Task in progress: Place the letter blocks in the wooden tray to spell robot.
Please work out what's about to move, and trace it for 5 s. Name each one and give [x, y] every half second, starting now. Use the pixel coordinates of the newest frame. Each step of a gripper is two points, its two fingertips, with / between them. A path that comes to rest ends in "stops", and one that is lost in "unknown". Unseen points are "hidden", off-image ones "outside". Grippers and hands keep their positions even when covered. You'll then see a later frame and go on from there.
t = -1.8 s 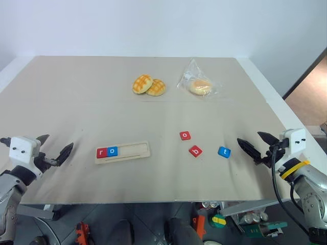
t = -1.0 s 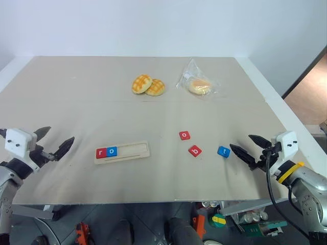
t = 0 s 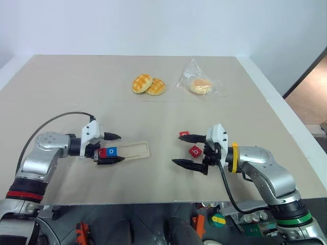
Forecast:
wooden tray: [123, 152] [123, 152] [123, 152] [134, 145] [148, 138] [156, 138] stops
red letter r block: [102, 153] [102, 153] [102, 152] [115, 144] [130, 136] [139, 135] stops
blue letter o block: [112, 152] [112, 152] [113, 151] [125, 143] [140, 136] [148, 135] stops
left gripper: [122, 138]/[125, 158] [124, 140]/[127, 160] [125, 142]/[127, 161] [137, 136]/[138, 154] [151, 130]/[152, 147] [160, 129]/[160, 146] [161, 130]/[161, 148] [153, 120]/[153, 139] [150, 132]/[157, 156] [154, 144]/[163, 170] [155, 146]/[165, 172]
right gripper: [178, 138]/[172, 160] [179, 138]/[172, 160] [179, 138]/[172, 160] [180, 136]/[173, 158] [181, 134]/[174, 156] [182, 134]/[175, 155] [182, 134]/[175, 155] [185, 133]/[176, 153] [199, 135]/[184, 148] [203, 139]/[185, 148] [203, 137]/[188, 144]

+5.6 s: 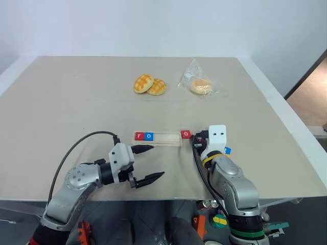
red letter b block: [198, 142] [197, 142] [195, 141] [197, 142] [196, 142] [196, 142] [194, 143] [192, 140] [165, 122] [158, 133] [156, 135]
left gripper: [154, 147]/[165, 172] [156, 148]/[166, 174] [157, 150]/[166, 176] [156, 151]/[165, 178] [155, 150]/[164, 176] [154, 149]/[163, 175] [153, 149]/[163, 174] [151, 148]/[161, 172] [136, 136]/[153, 154] [127, 134]/[146, 146] [128, 135]/[146, 147]
right gripper: [201, 135]/[192, 138] [201, 127]/[191, 136] [200, 118]/[190, 134] [192, 131]/[191, 151] [192, 133]/[190, 150] [192, 135]/[189, 148] [193, 138]/[189, 147] [192, 136]/[188, 145] [165, 117]/[163, 128] [156, 128]/[155, 138] [155, 130]/[153, 140]

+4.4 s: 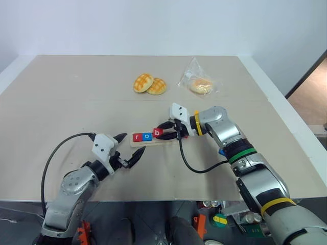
left gripper: [127, 134]/[146, 146] [128, 135]/[146, 147] [130, 137]/[148, 149] [131, 138]/[150, 150] [131, 139]/[150, 150] [131, 140]/[151, 152] [132, 140]/[152, 152] [133, 141]/[152, 152] [133, 141]/[152, 153] stops

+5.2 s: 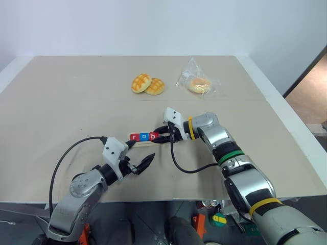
right gripper: [153, 131]/[151, 141] [155, 126]/[151, 137] [156, 118]/[151, 131] [162, 111]/[156, 121] [163, 132]/[163, 134] [160, 138]/[160, 140] [157, 137]/[157, 138] [161, 126]/[161, 128] [196, 121]/[183, 136] [191, 125]/[181, 140] [186, 127]/[181, 136]

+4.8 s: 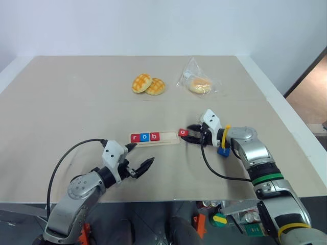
red letter o block: [183, 133] [183, 130] [171, 135] [164, 135] [163, 135] [162, 135] [162, 136] [162, 135] stops
right gripper: [186, 127]/[181, 137] [185, 127]/[181, 135] [172, 130]/[169, 140] [165, 130]/[162, 140] [163, 130]/[161, 140] [163, 130]/[161, 140] [162, 131]/[160, 141] [164, 127]/[160, 139] [165, 123]/[160, 137] [166, 118]/[160, 135] [166, 118]/[163, 125]

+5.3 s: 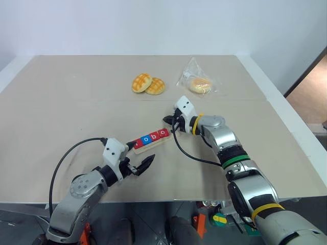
red letter r block: [137, 143] [136, 142] [133, 137] stops
left gripper: [136, 141]/[155, 154] [137, 142]/[155, 154] [137, 142]/[155, 154] [137, 142]/[155, 154] [138, 142]/[155, 154] [138, 141]/[156, 153] [138, 141]/[156, 153] [137, 142]/[155, 154] [140, 143]/[157, 157] [147, 144]/[162, 161] [152, 145]/[166, 164]
right gripper: [163, 119]/[163, 120] [164, 120]/[164, 121] [165, 123]/[165, 124] [167, 126]/[167, 128] [169, 130]/[169, 131] [166, 137]/[166, 139] [165, 136]/[165, 138] [162, 135]/[162, 136] [186, 126]/[177, 131] [221, 125]/[204, 135] [237, 137]/[220, 146]

